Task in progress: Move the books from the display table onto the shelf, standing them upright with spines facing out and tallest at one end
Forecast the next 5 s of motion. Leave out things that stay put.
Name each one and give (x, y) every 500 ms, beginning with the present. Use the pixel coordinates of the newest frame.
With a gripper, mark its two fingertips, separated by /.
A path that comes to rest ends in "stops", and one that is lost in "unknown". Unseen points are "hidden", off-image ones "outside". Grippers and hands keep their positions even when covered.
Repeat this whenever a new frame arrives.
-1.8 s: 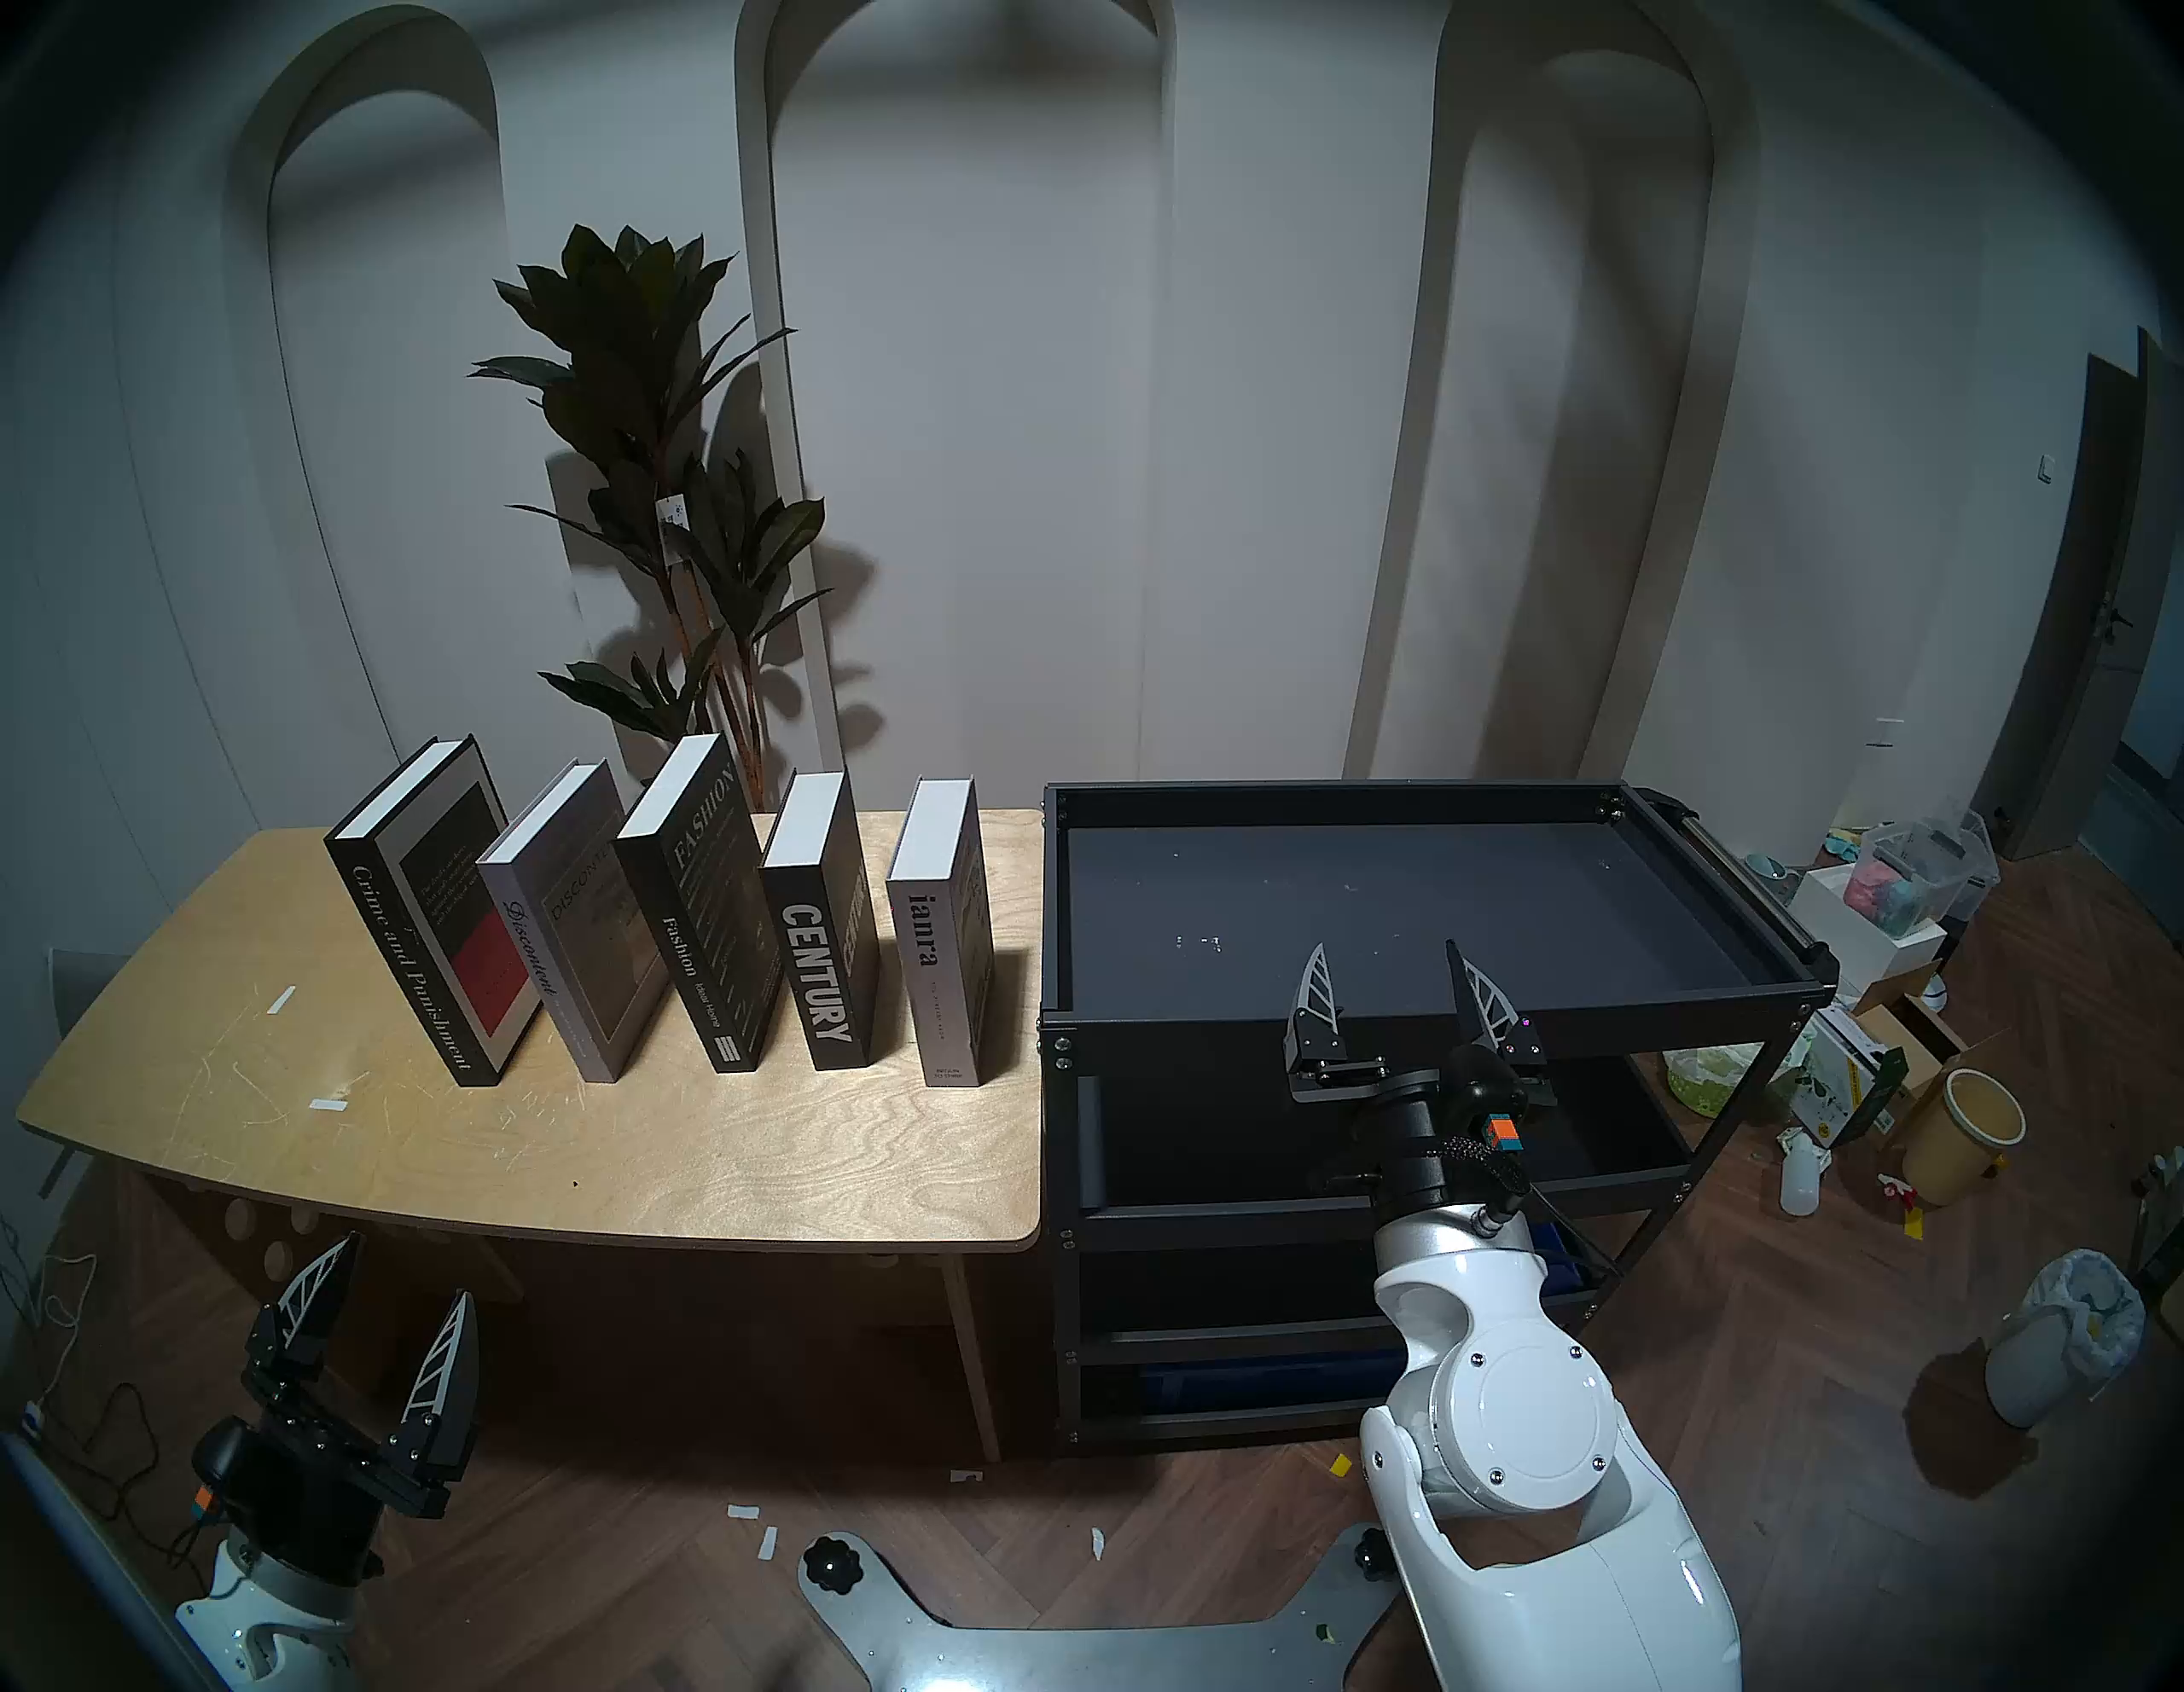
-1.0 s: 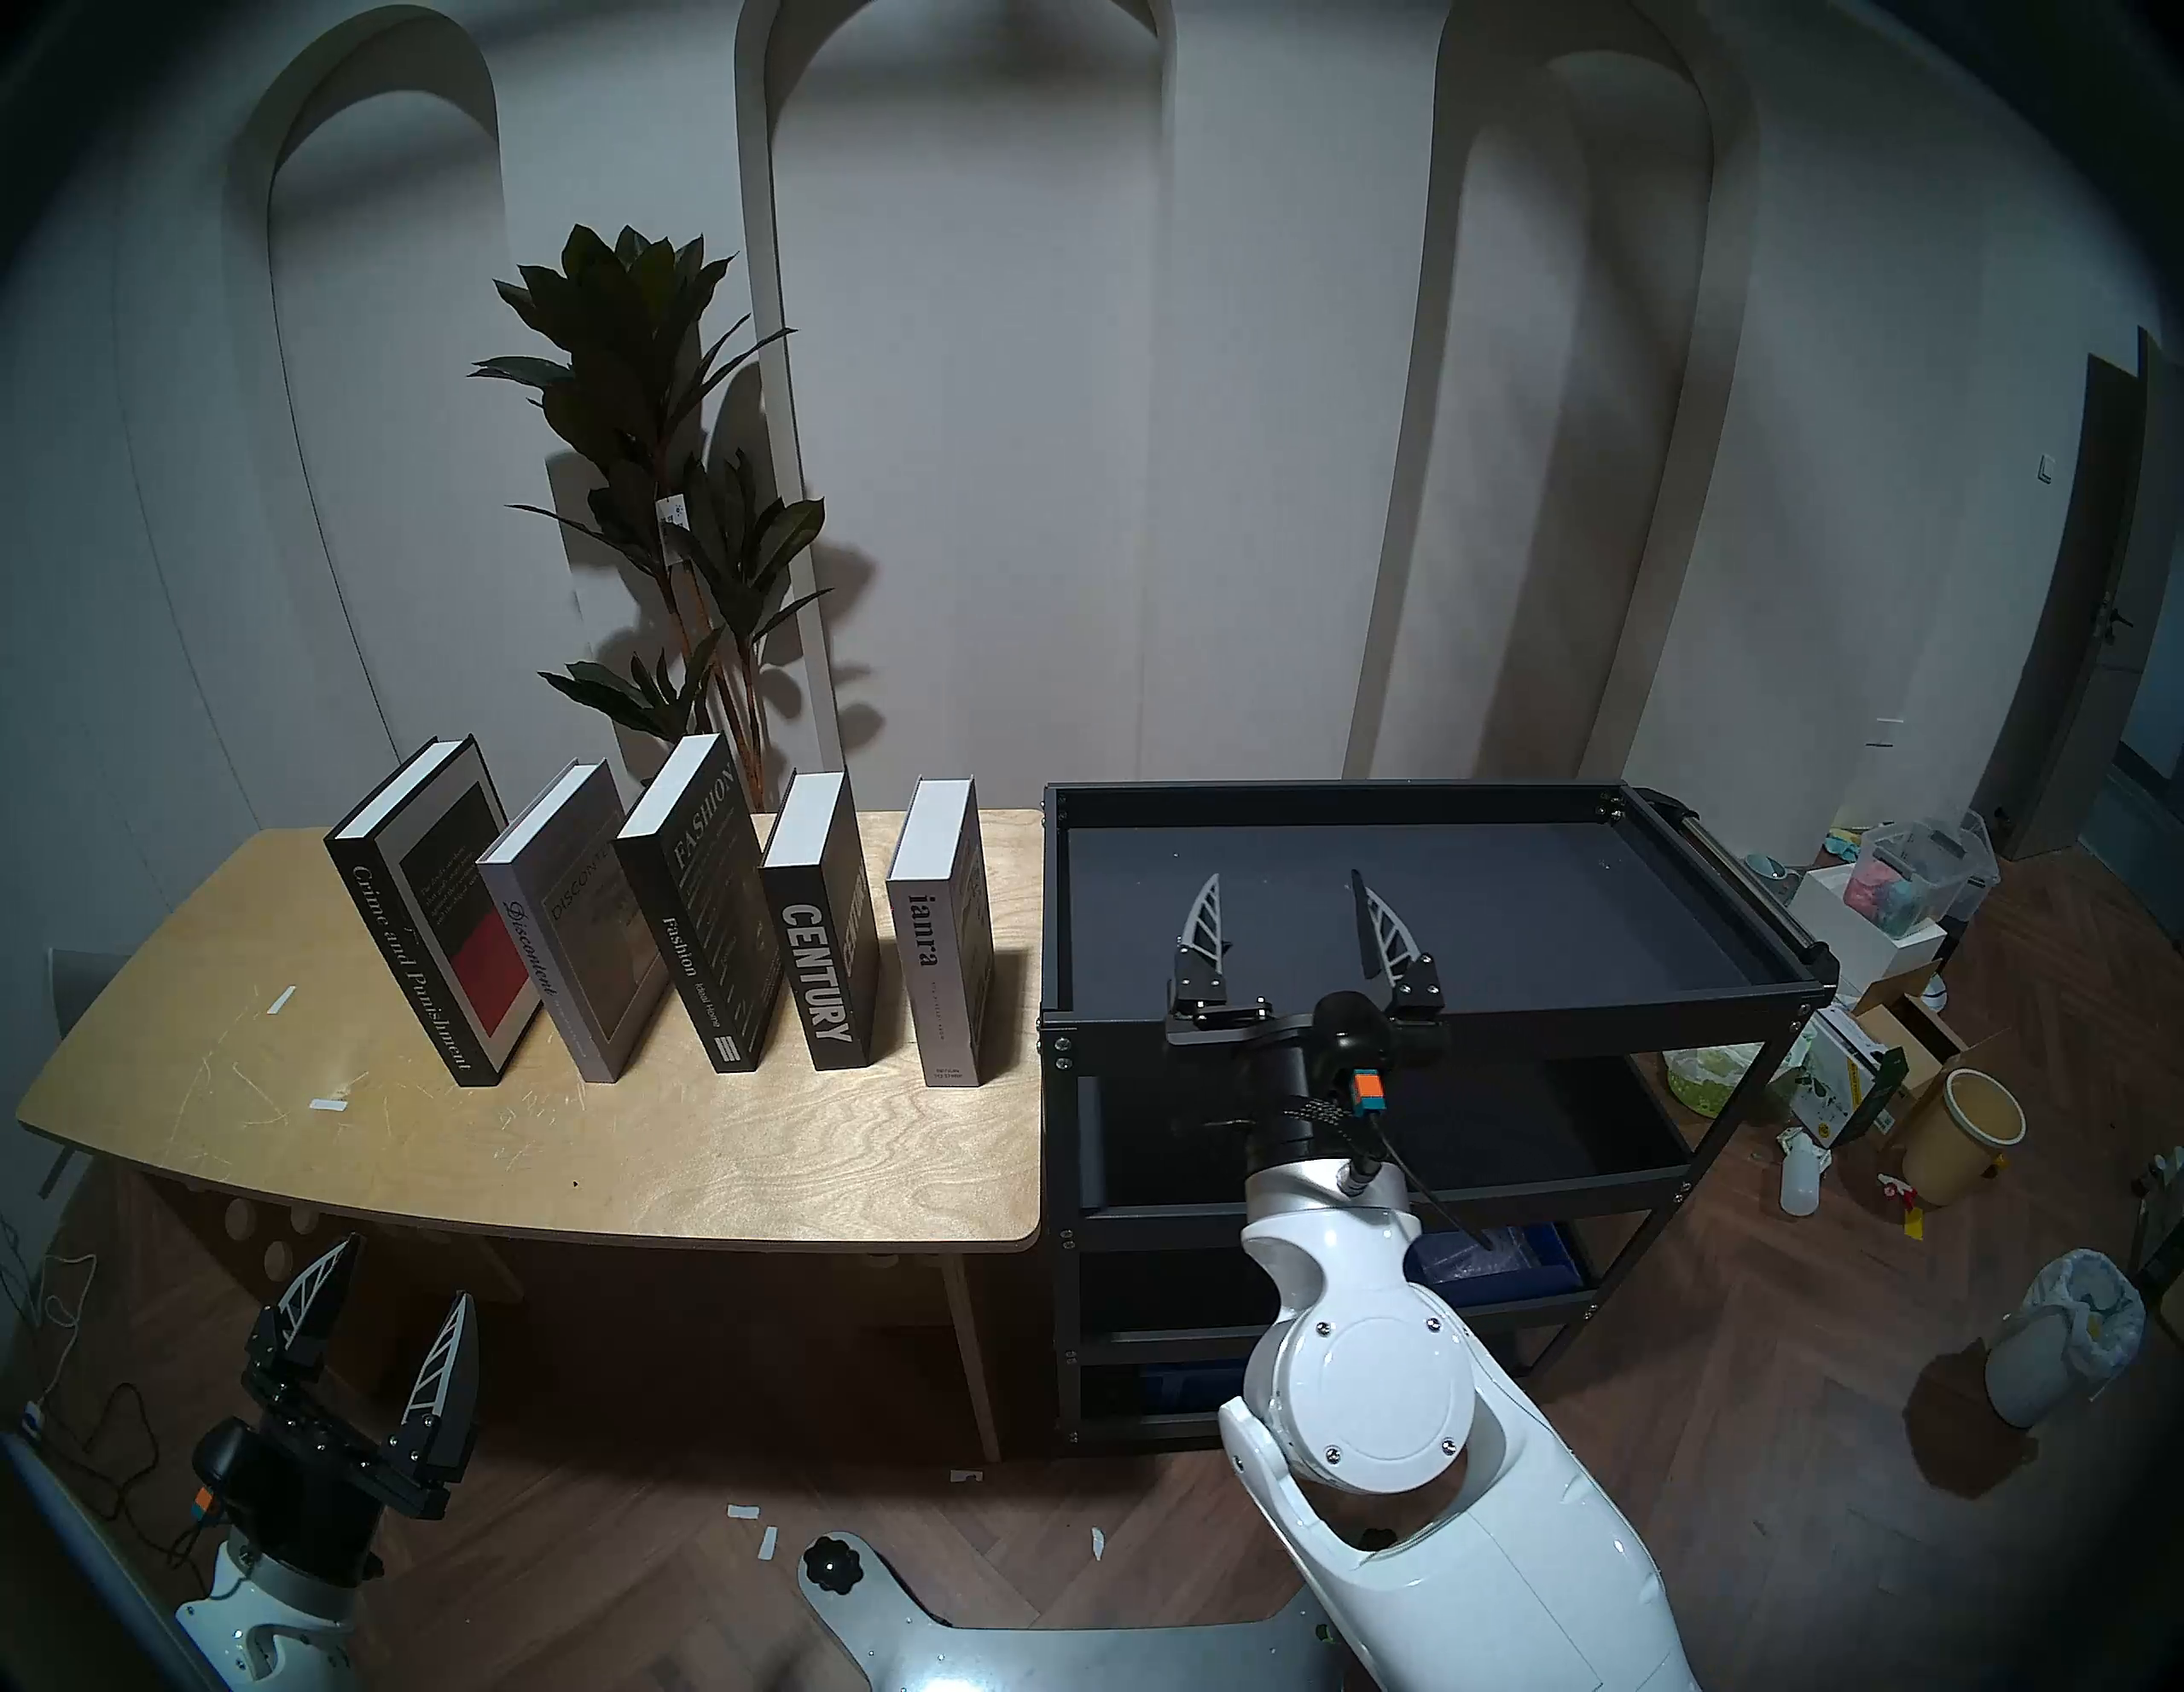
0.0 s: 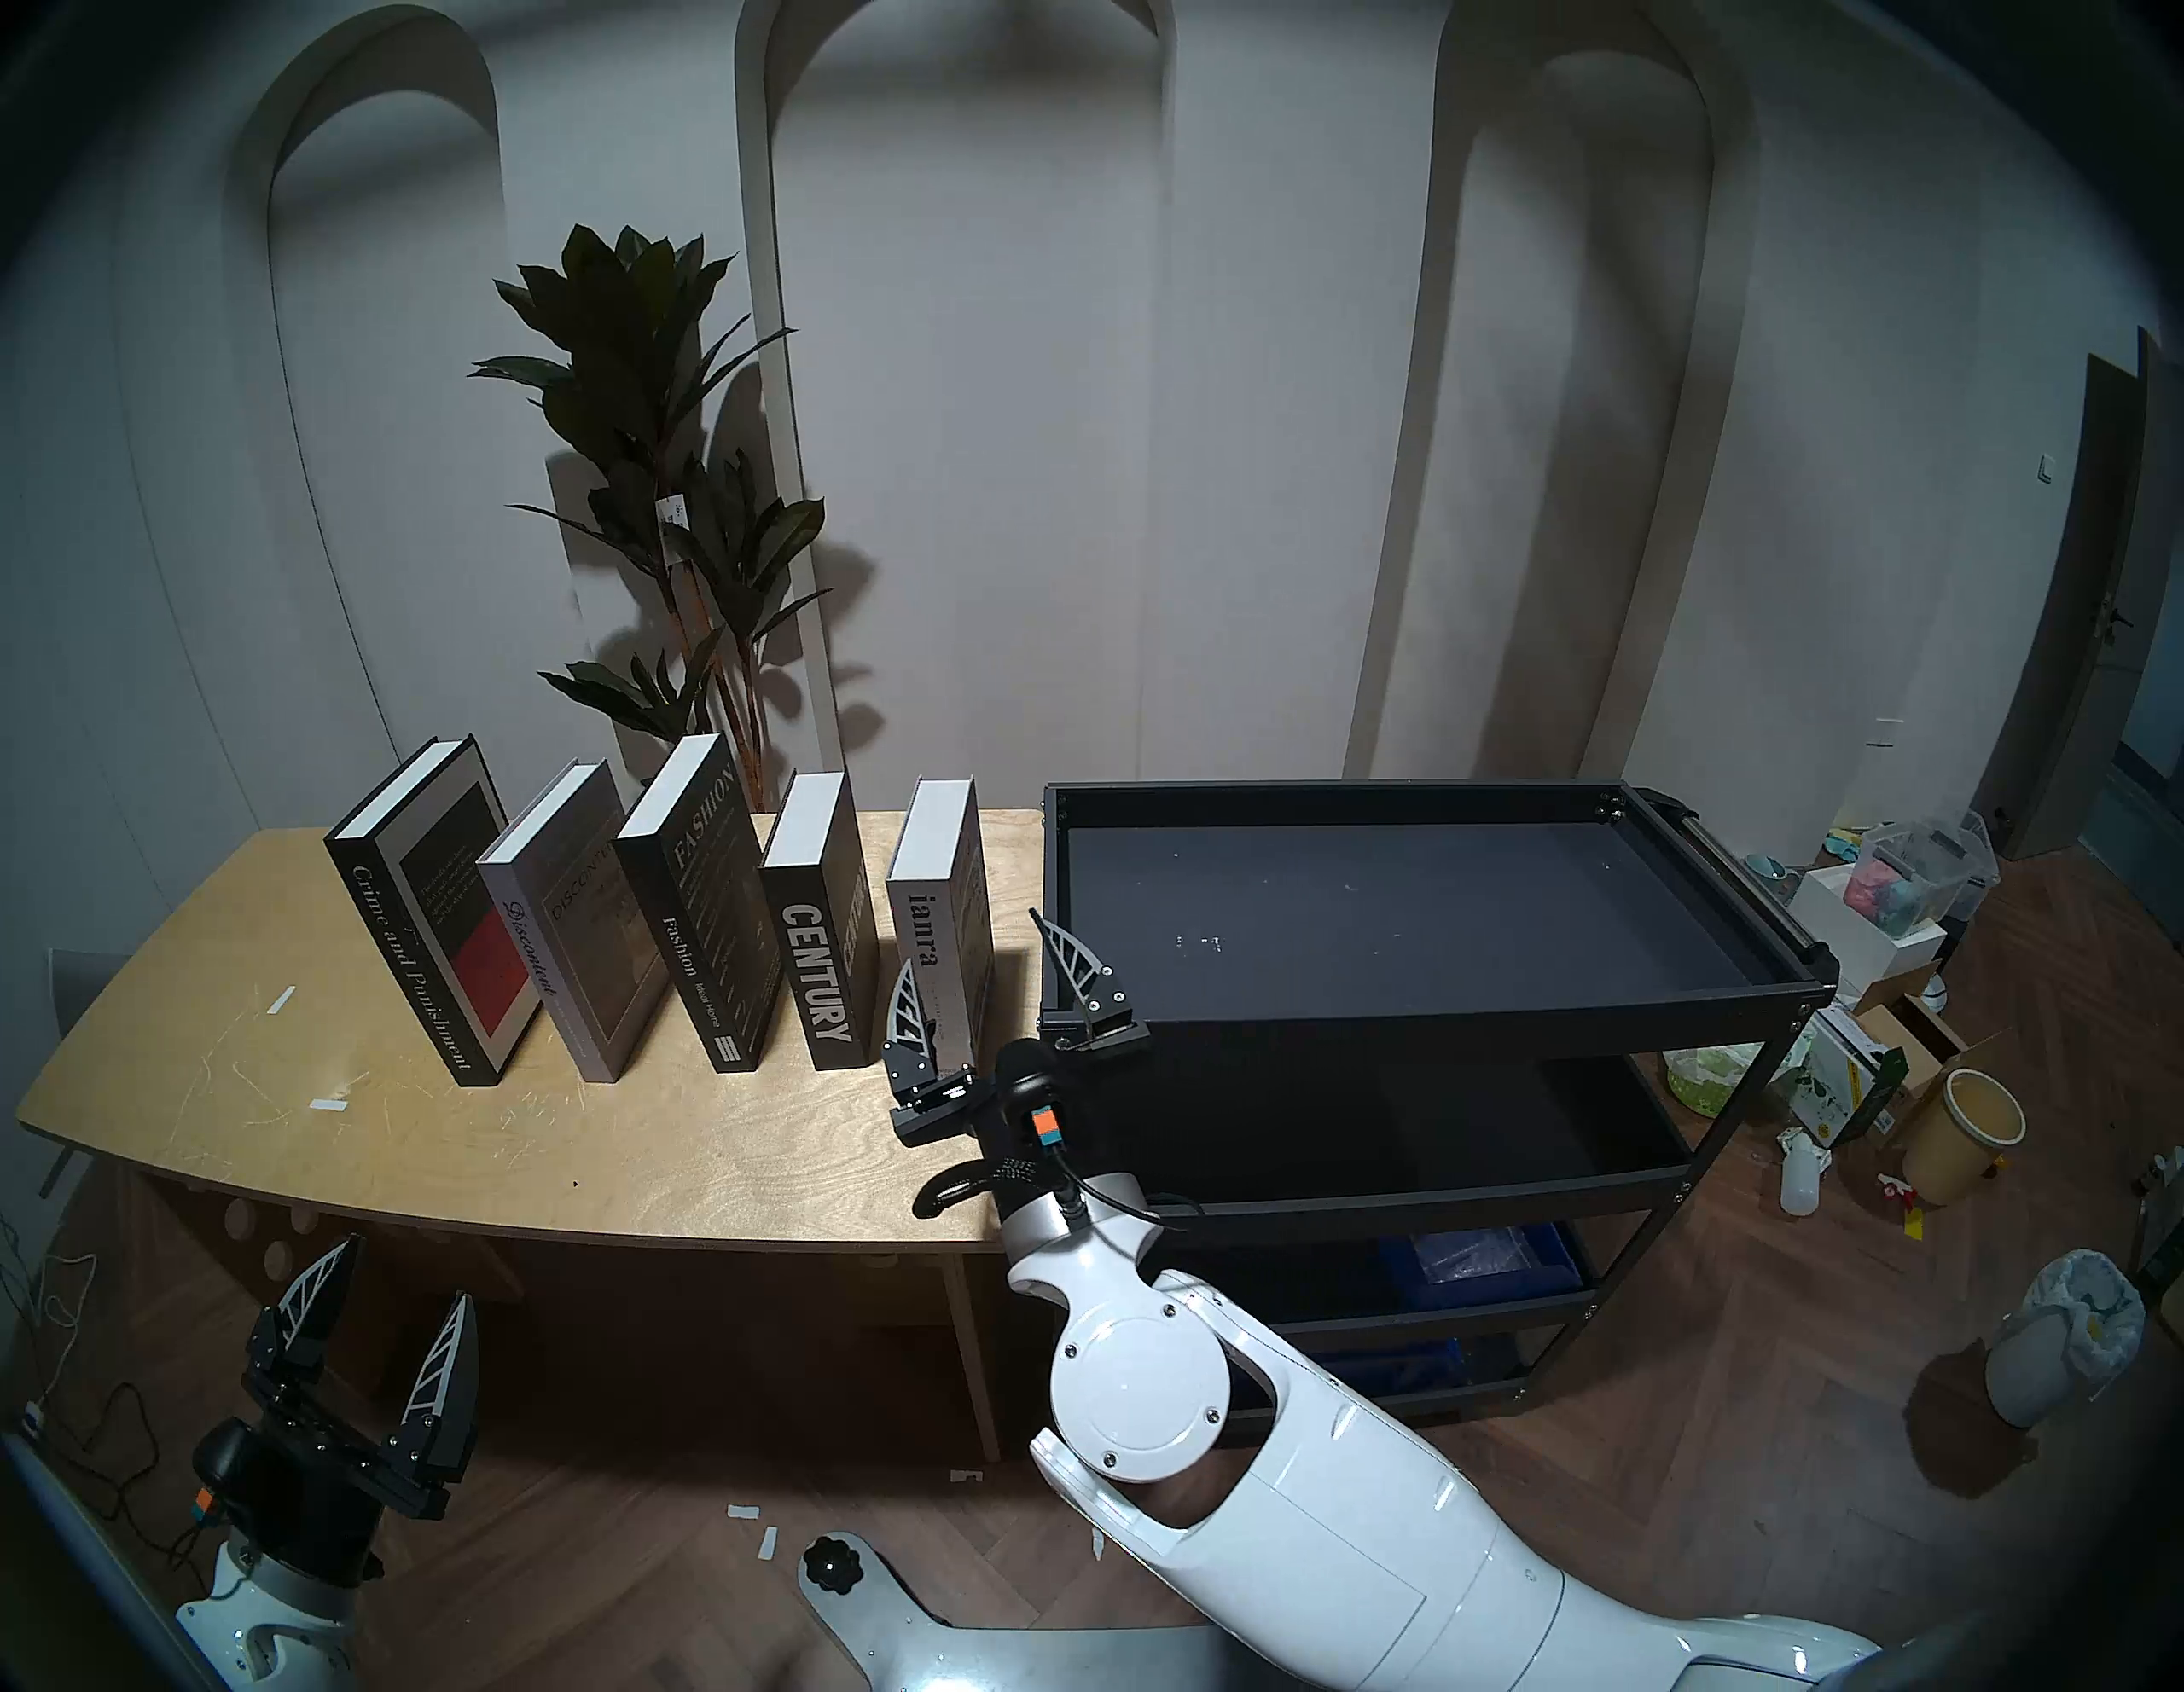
lavender Laura book: (942, 928) (942, 928) (942, 928) (948, 928) (960, 922) (973, 916) (987, 909) (976, 823) (1019, 679) (1175, 610) (1332, 636)
robot's right gripper: (1025, 928)/(904, 970) (950, 919)/(836, 963) (950, 884)/(835, 907) (987, 903)/(876, 902) (995, 912)/(890, 896) (986, 850)/(883, 834) (994, 819)/(939, 808) (1003, 758)/(946, 746) (1020, 601)/(960, 587) (1172, 496)/(1113, 484) (1385, 510)/(1331, 497)

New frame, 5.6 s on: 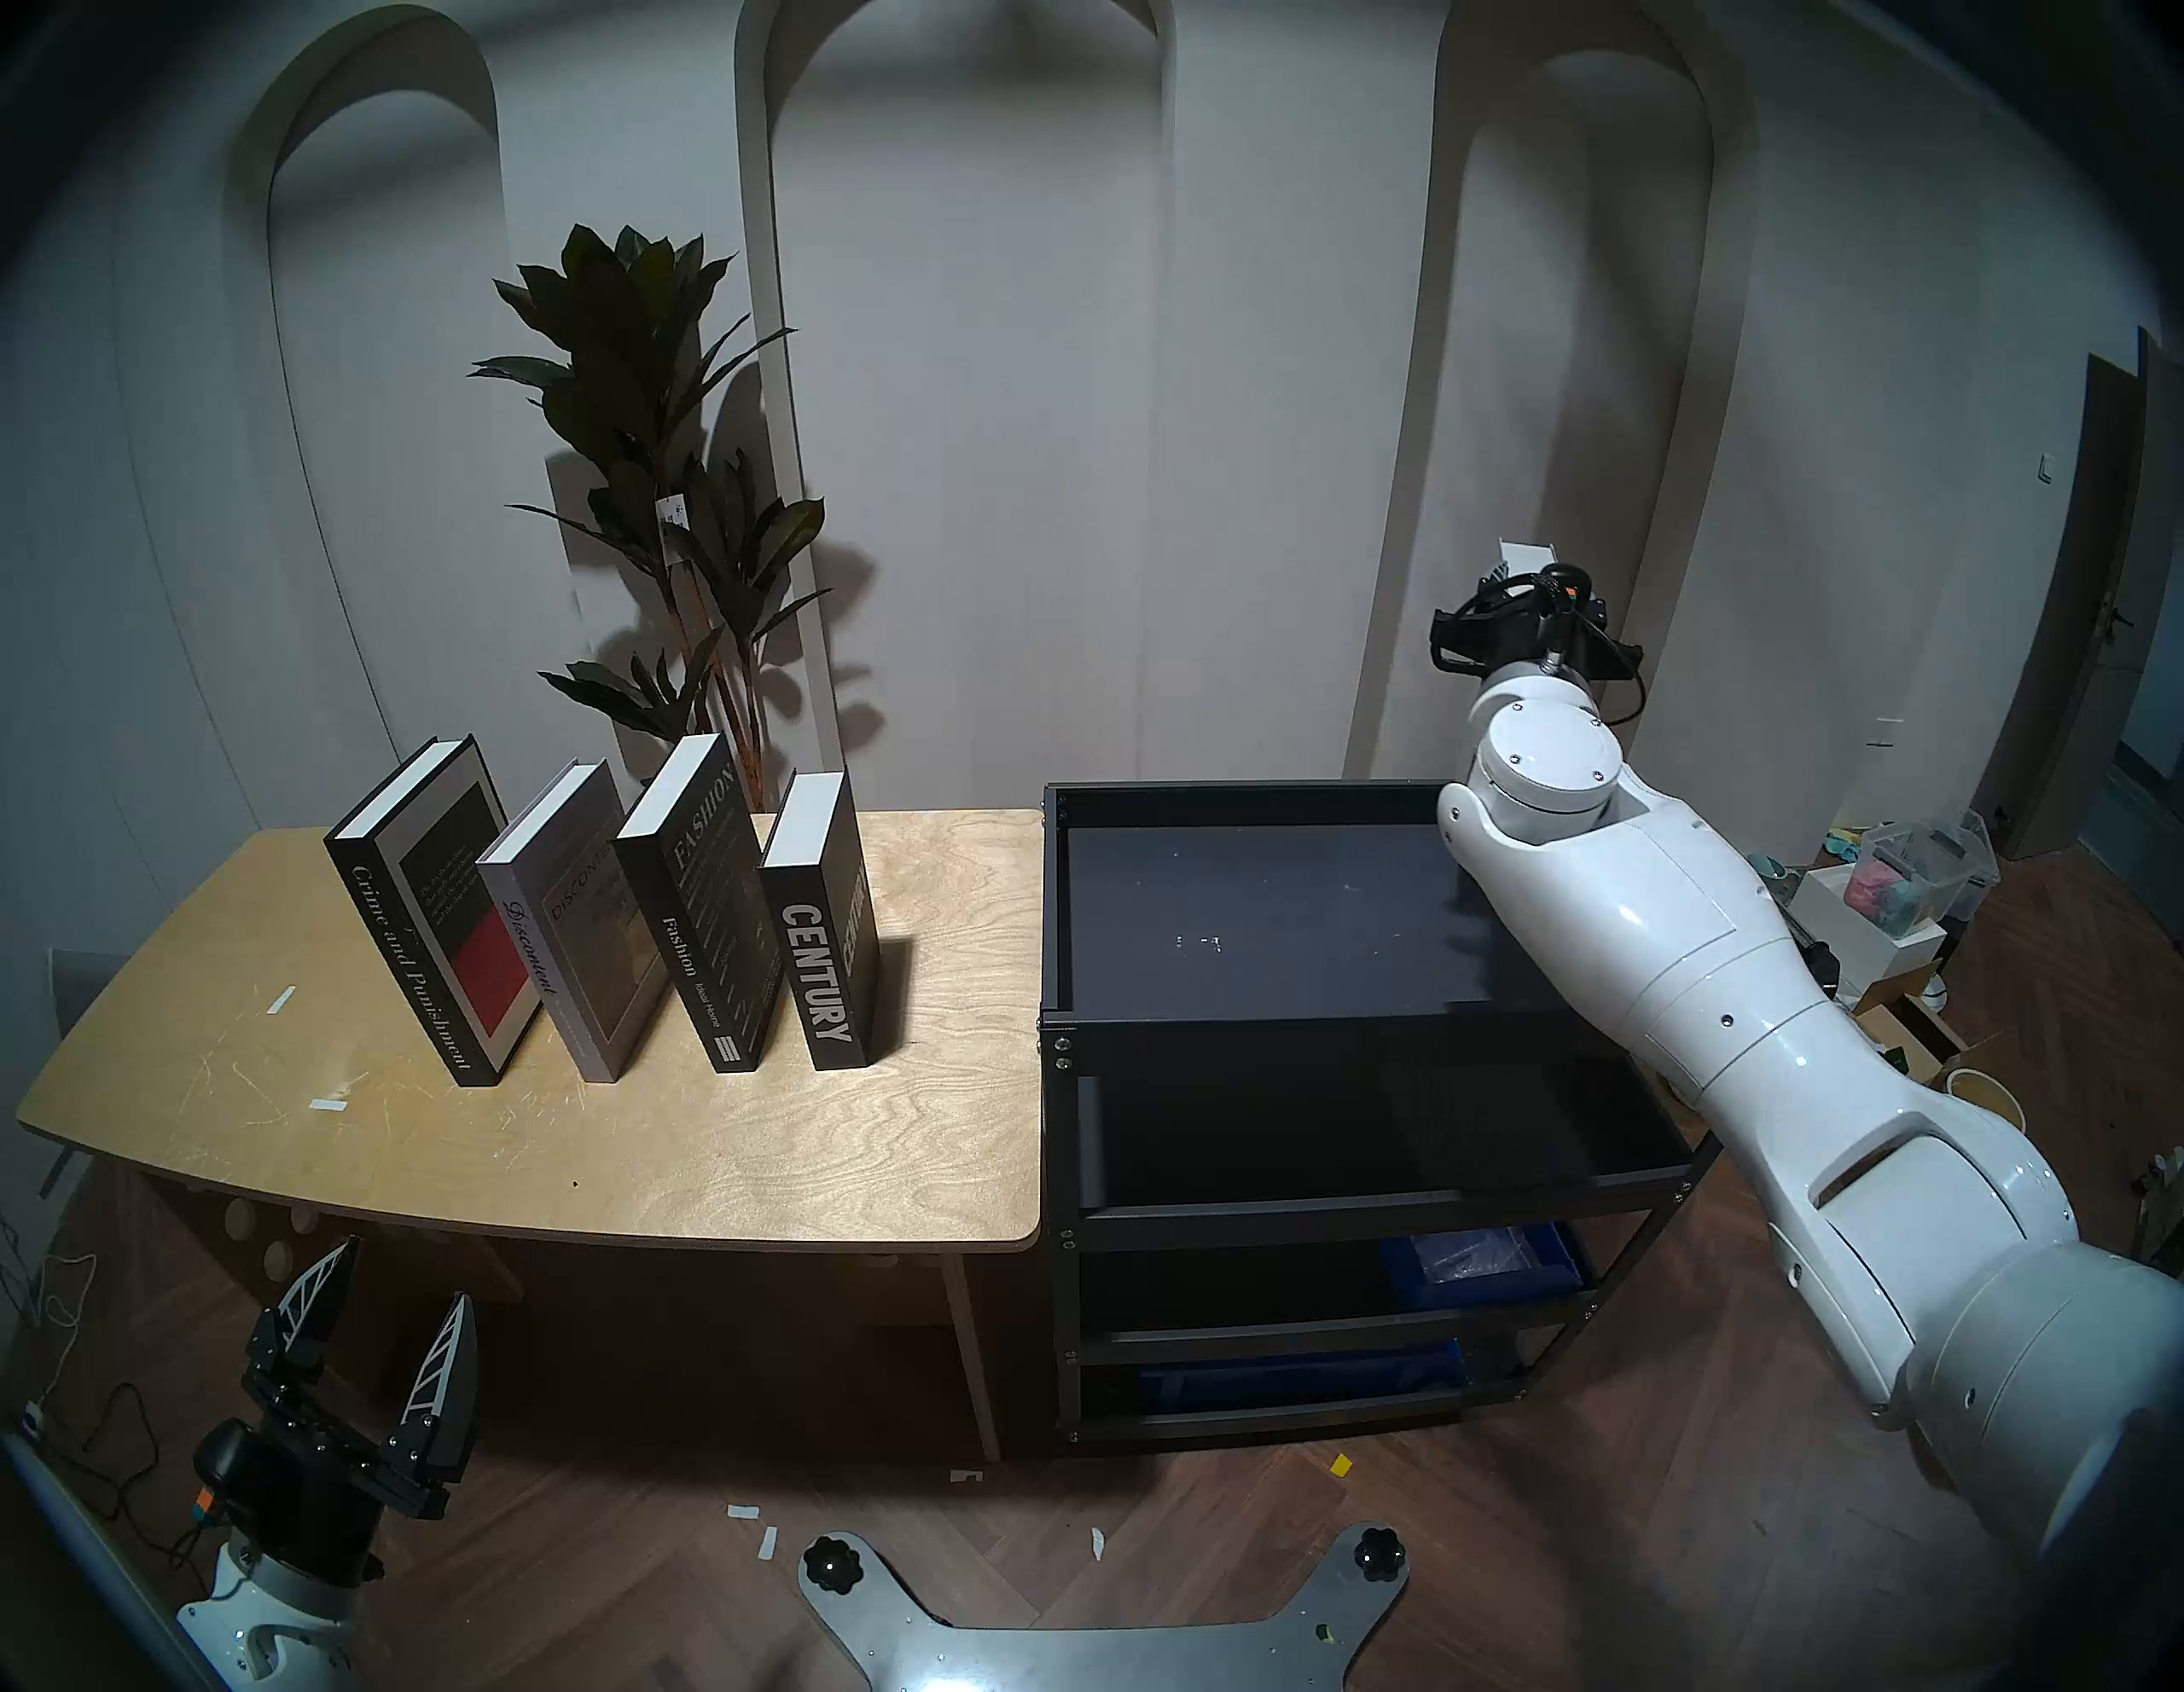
lavender Laura book: (1512, 689) (1554, 733) (1593, 772) (1642, 814) (1673, 829) (1693, 798) (1710, 781) (1721, 827) (1731, 847) stops
robot's right gripper: (1537, 565)/(1485, 556) (1592, 615)/(1541, 612) (1606, 640)/(1558, 641) (1661, 680)/(1618, 681) (1723, 712)/(1687, 709) (1752, 675)/(1718, 668) (1758, 659)/(1722, 655) (1778, 695)/(1744, 694) (1786, 743)/(1755, 744) (1806, 772)/(1774, 771) (1814, 780)/(1754, 778)

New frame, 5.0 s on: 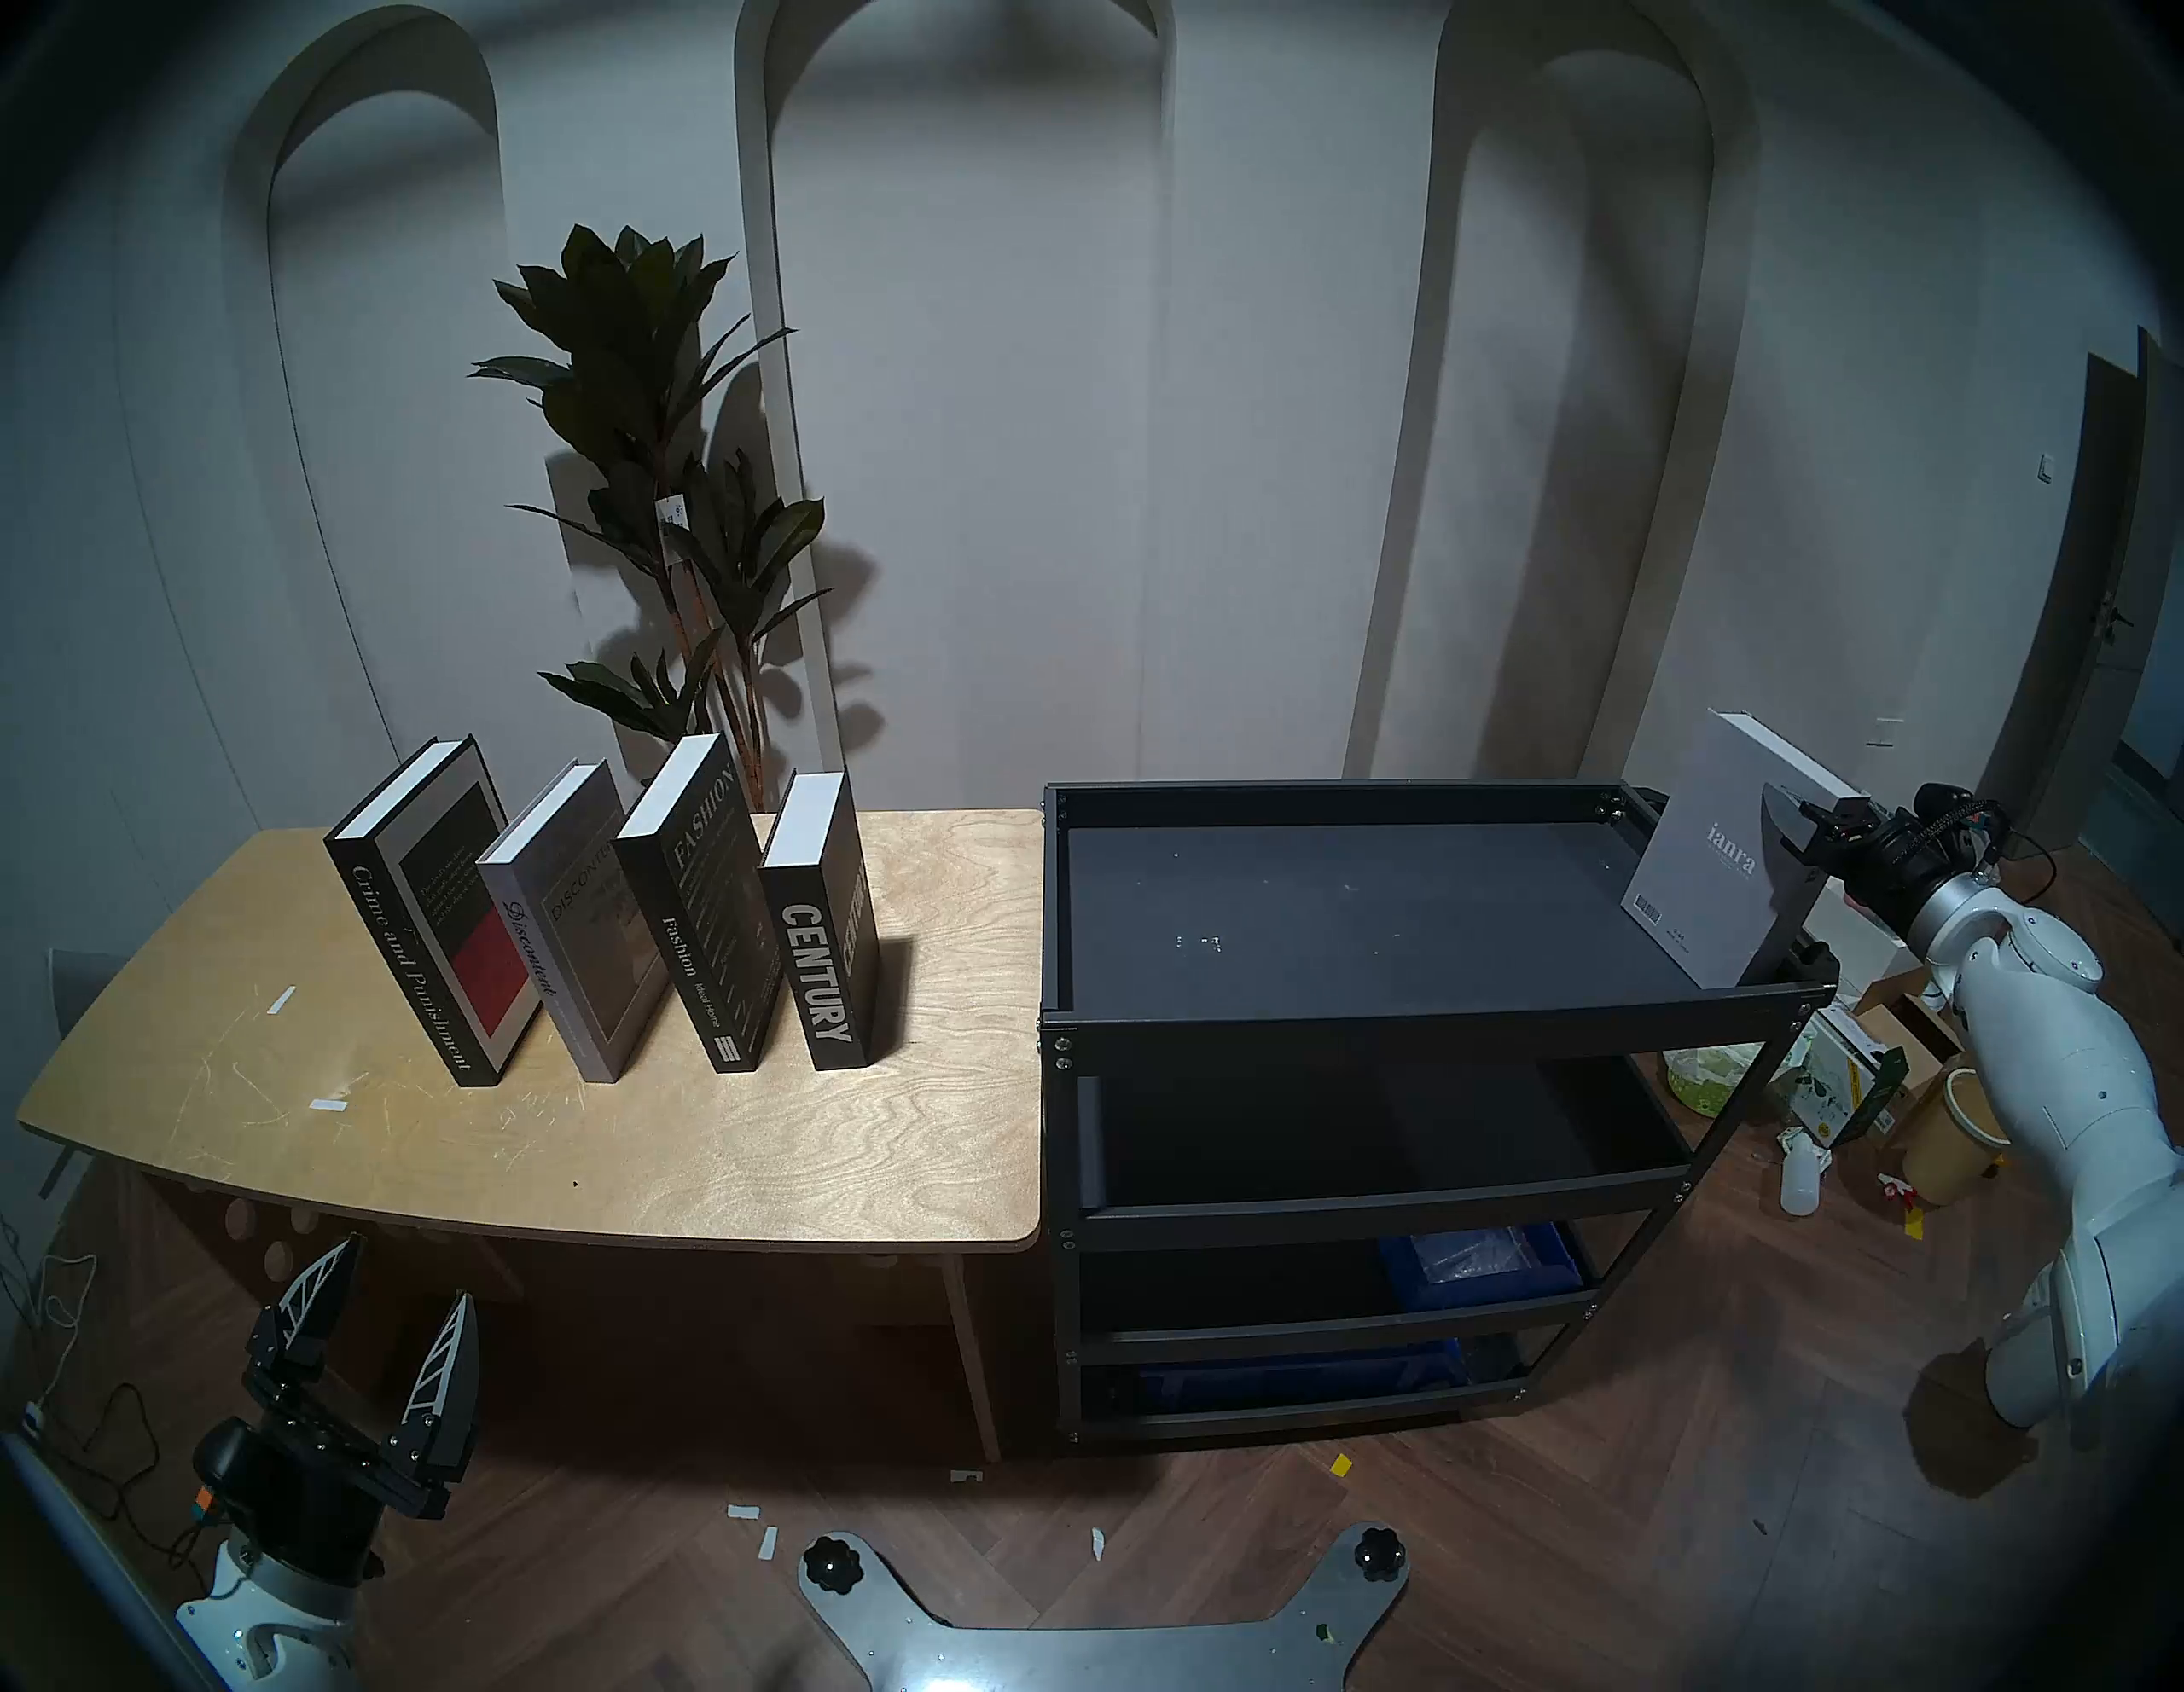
robot's right gripper: (1815, 781)/(1754, 778) (1806, 730)/(1746, 729) (1830, 634)/(1771, 635) (1625, 600)/(1570, 611) (1442, 629)/(1387, 638) (1437, 639)/(1370, 632) (1388, 651)/(1307, 639) (1243, 677)/(1149, 671) (1208, 686)/(1105, 678) (1112, 767)/(995, 759) (1011, 792)/(892, 799)

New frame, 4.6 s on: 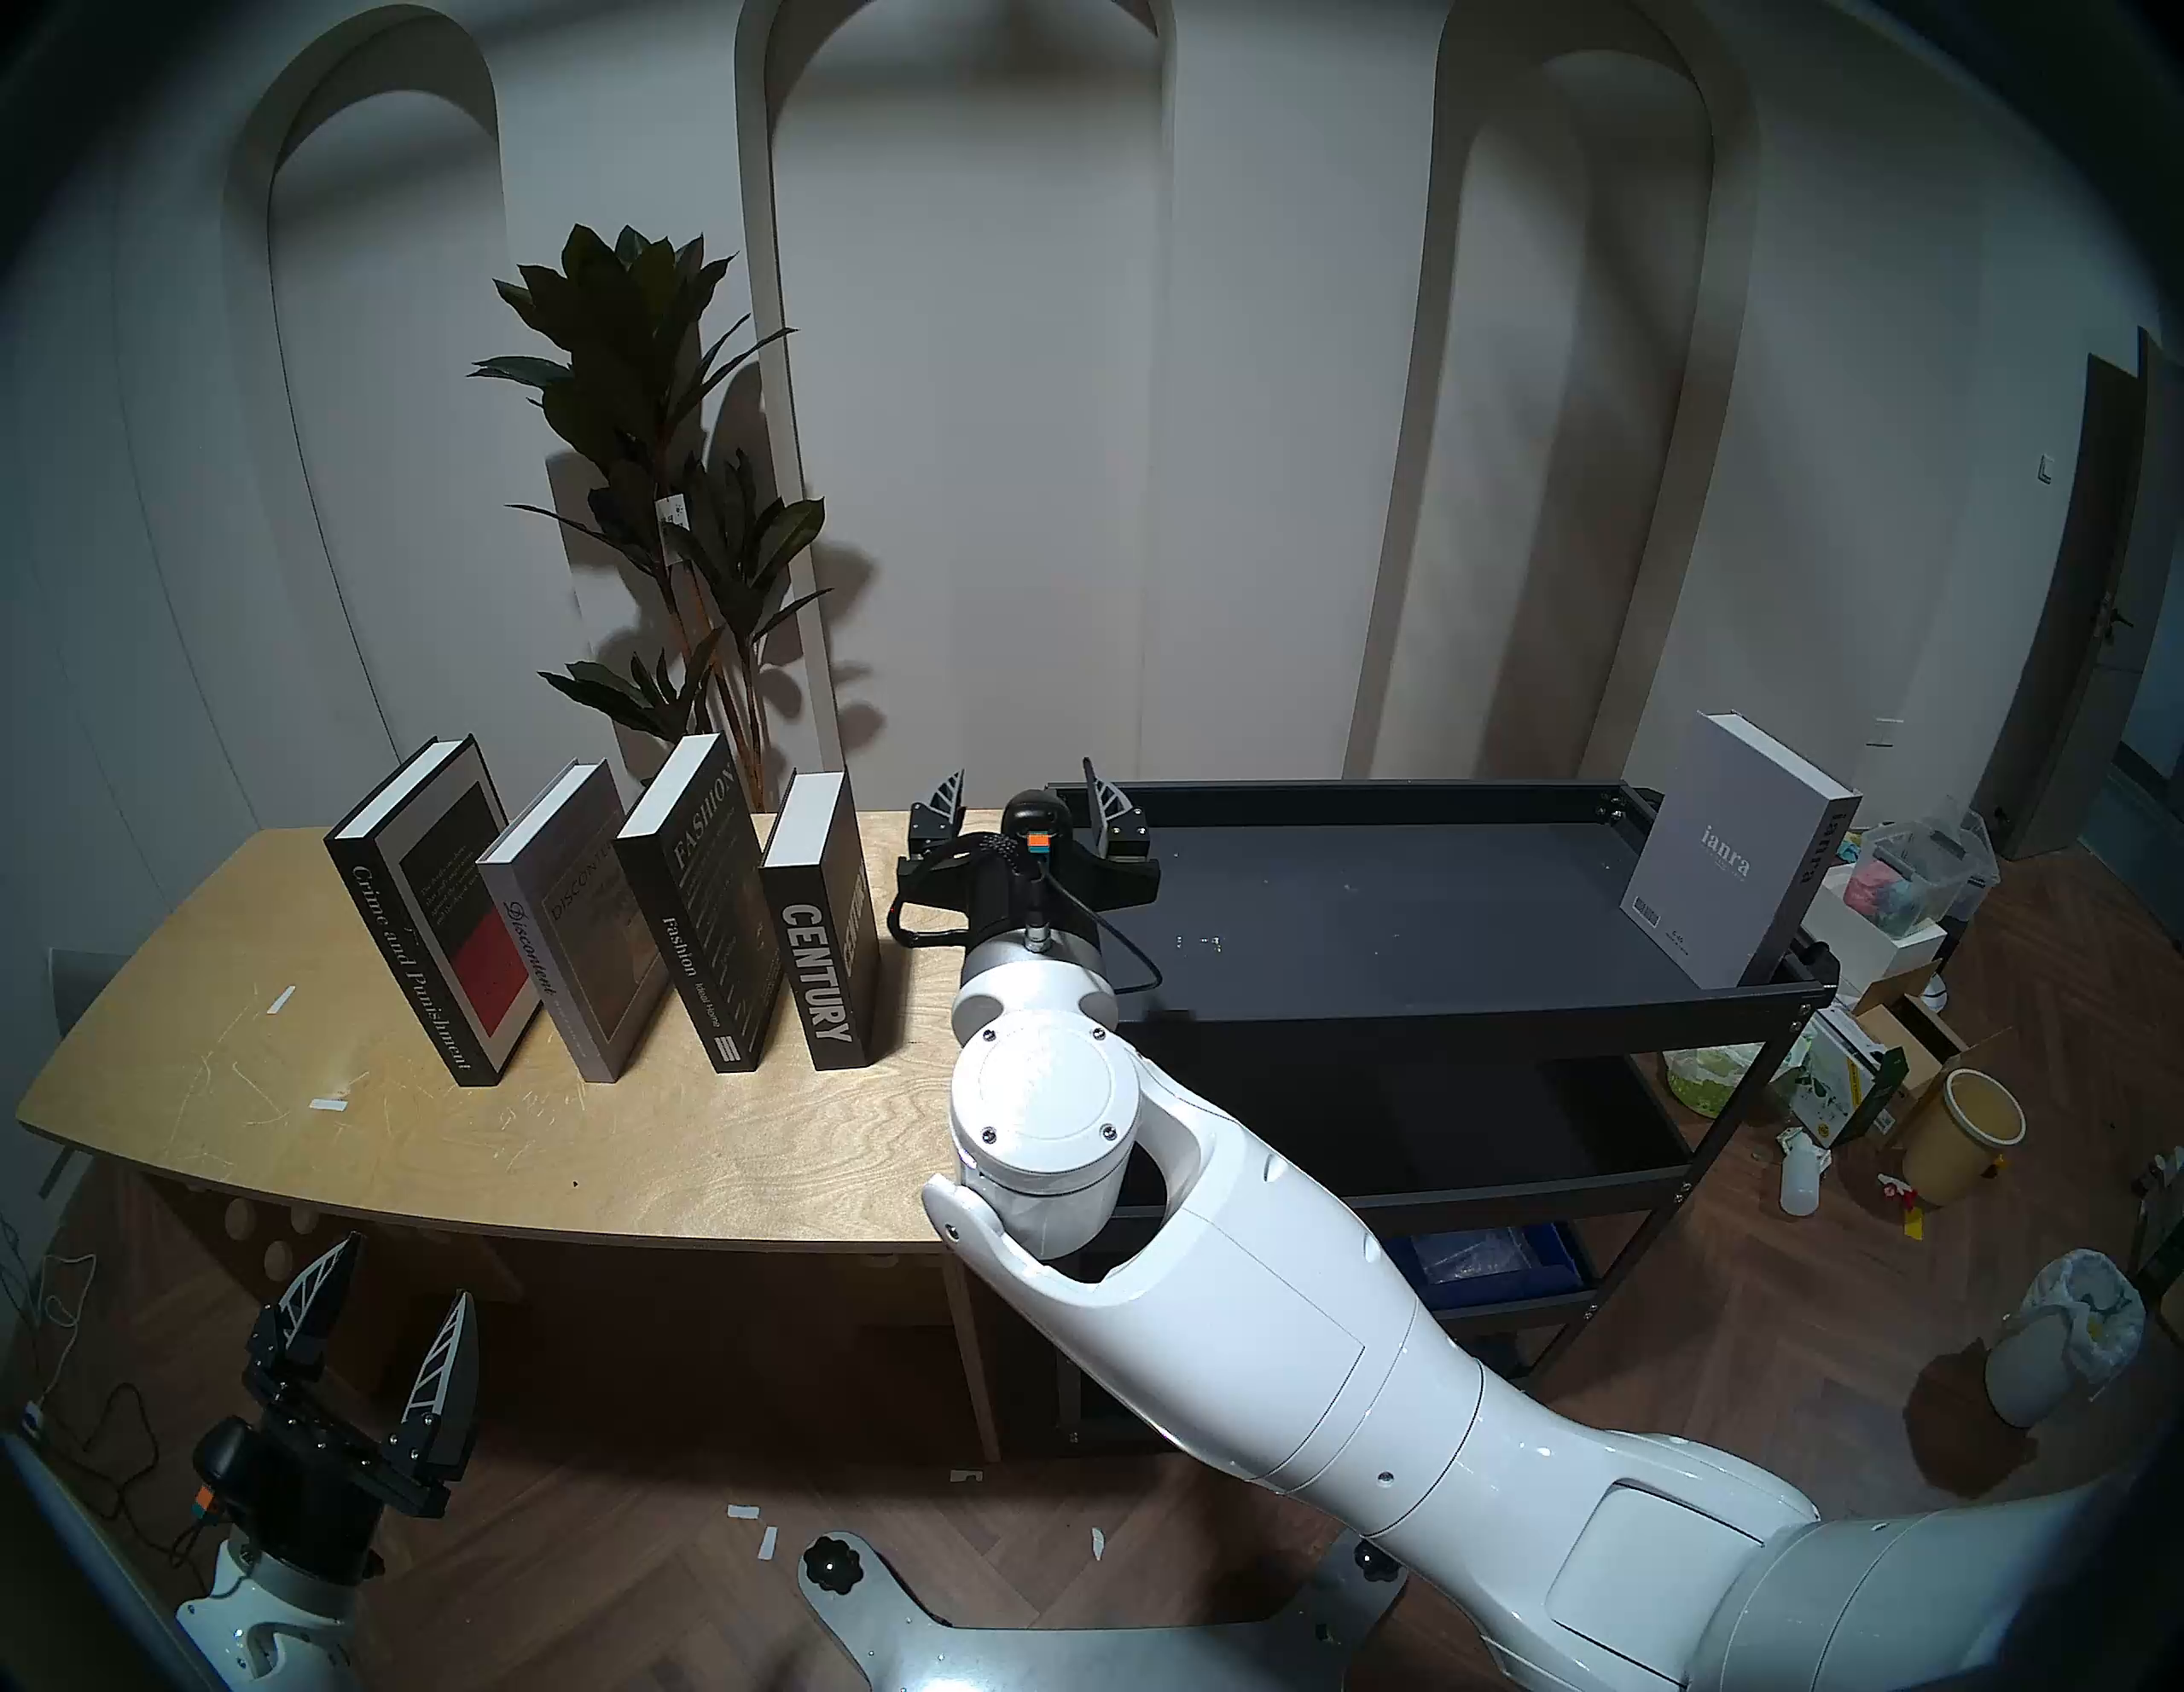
black Century book: (822, 918) (822, 918) (822, 918) (822, 918) (822, 918) (822, 918) (822, 918) (828, 905) (842, 844) (889, 722) (992, 648)
robot's right gripper: (1081, 777)/(962, 773) (988, 805)/(871, 815) (910, 809)/(791, 824) (903, 821)/(785, 831) (843, 823)/(727, 840) (825, 840)/(716, 860) (841, 852)/(739, 872) (830, 854)/(731, 880) (844, 812)/(800, 818) (865, 686)/(817, 686) (991, 591)/(943, 586)

